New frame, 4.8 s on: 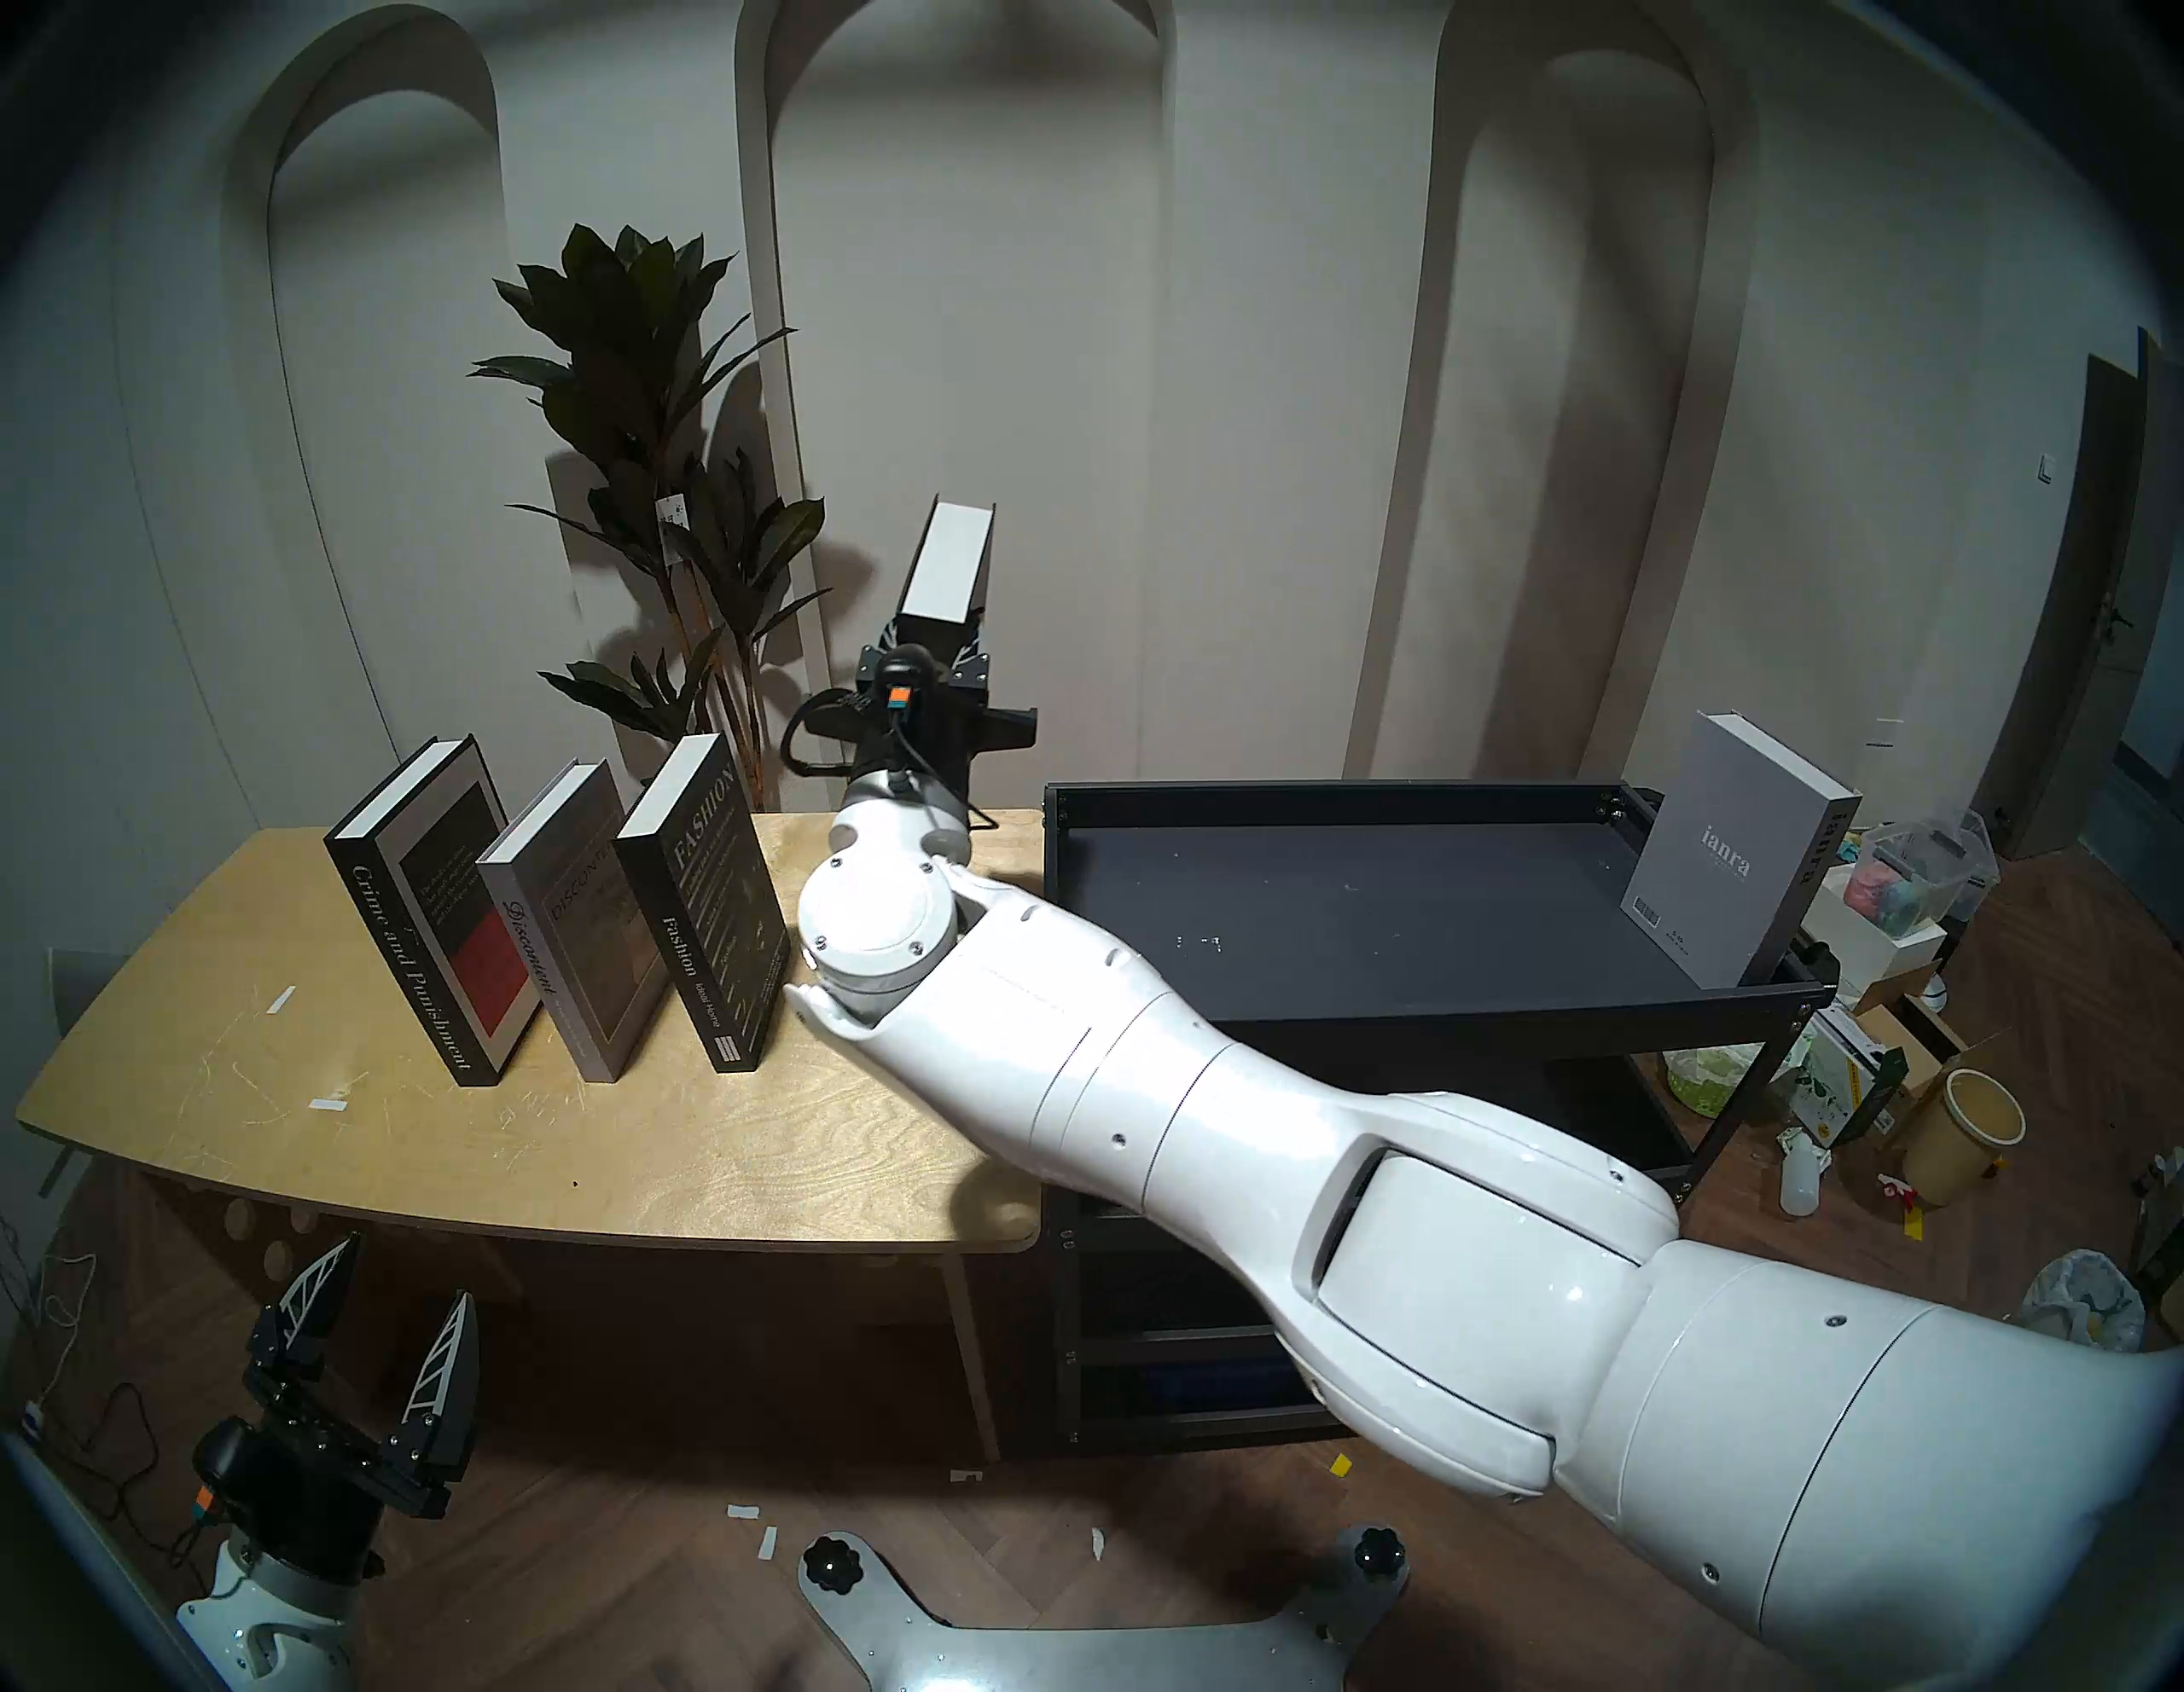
black Century book: (938, 658) (1072, 633) (1206, 607) (1271, 611) (1329, 645) (1409, 666) (1481, 702) (1552, 770) (1598, 829) (1625, 856) (1642, 845)
robot's right gripper: (931, 625)/(883, 622) (1098, 549)/(1051, 545) (1243, 535)/(1199, 531) (1271, 534)/(1228, 533) (1339, 570)/(1297, 572) (1427, 592)/(1385, 594) (1501, 620)/(1460, 624) (1572, 674)/(1532, 680) (1630, 739)/(1592, 746) (1649, 795)/(1618, 802) (1709, 835)/(1683, 838)

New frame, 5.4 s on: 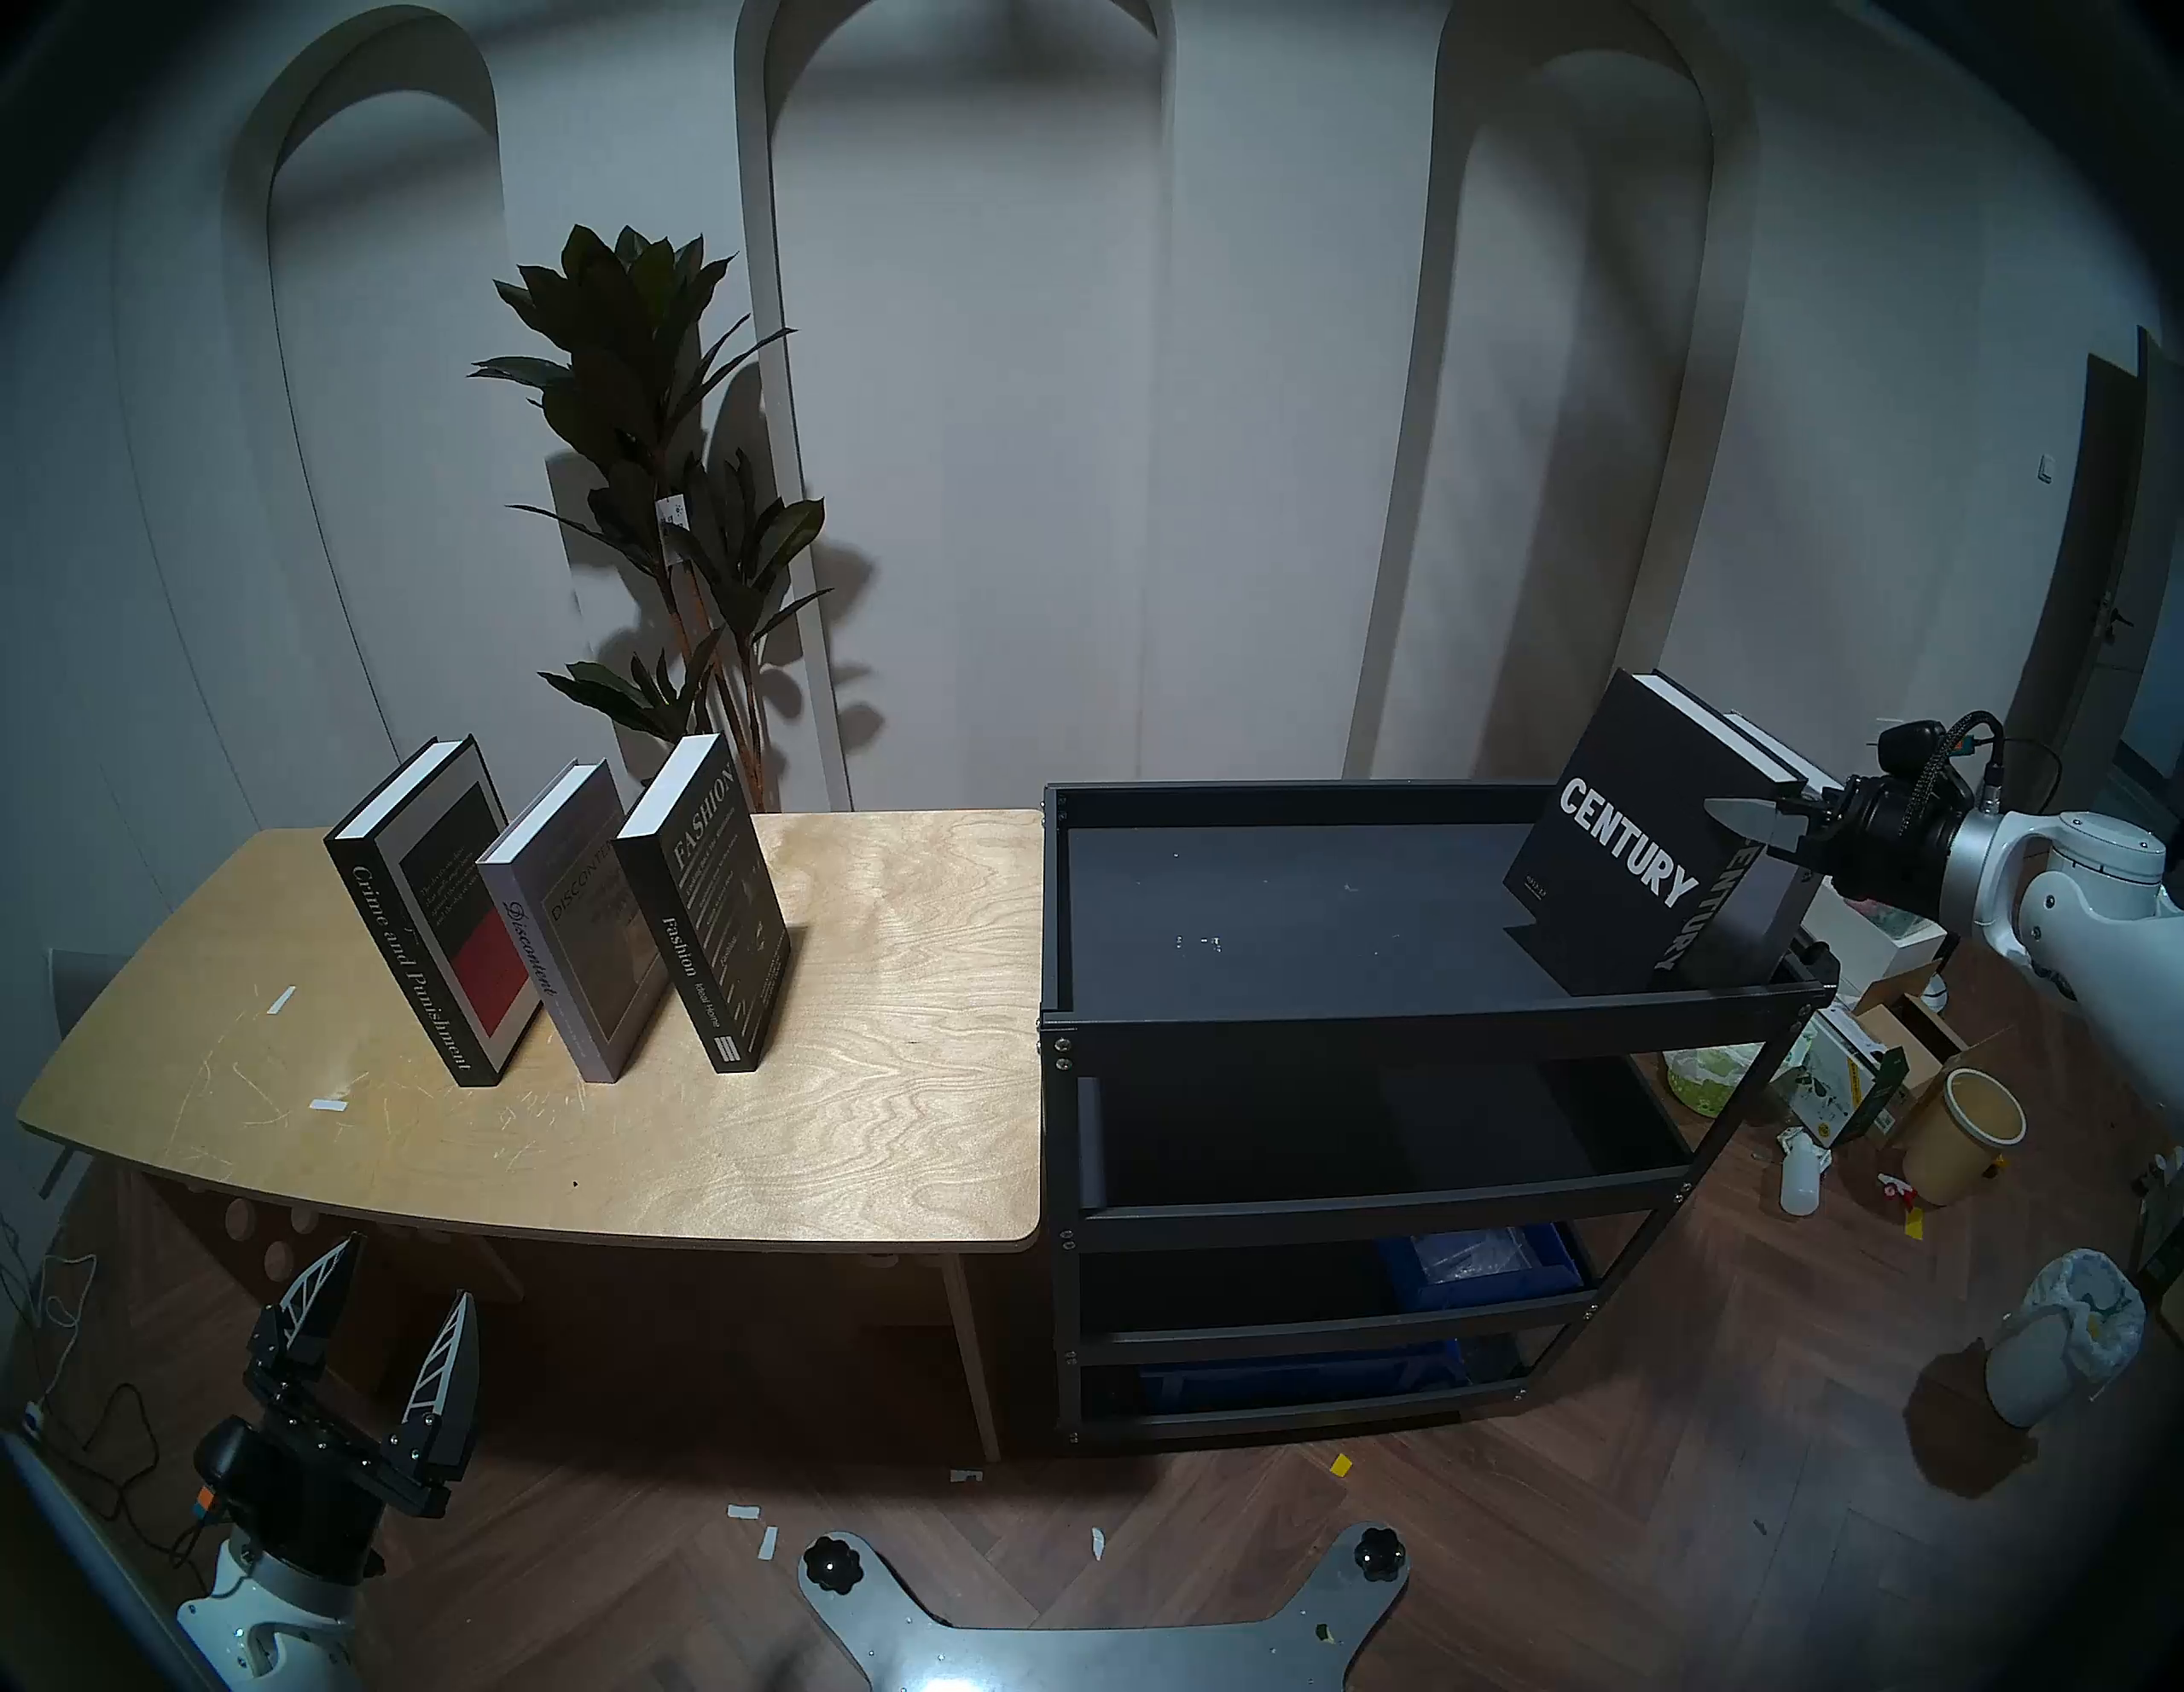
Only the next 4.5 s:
black Century book: (1652, 826) (1655, 784) (1676, 789) (1703, 828) (1693, 852) stops
robot's right gripper: (1717, 799)/(1695, 804) (1710, 740)/(1687, 751) (1725, 743)/(1698, 754) (1755, 780)/(1728, 789) (1744, 813)/(1718, 821) (1742, 816)/(1716, 824) (1742, 814)/(1717, 822) (1746, 827)/(1719, 835) (1754, 832)/(1723, 841) (1768, 824)/(1704, 842)

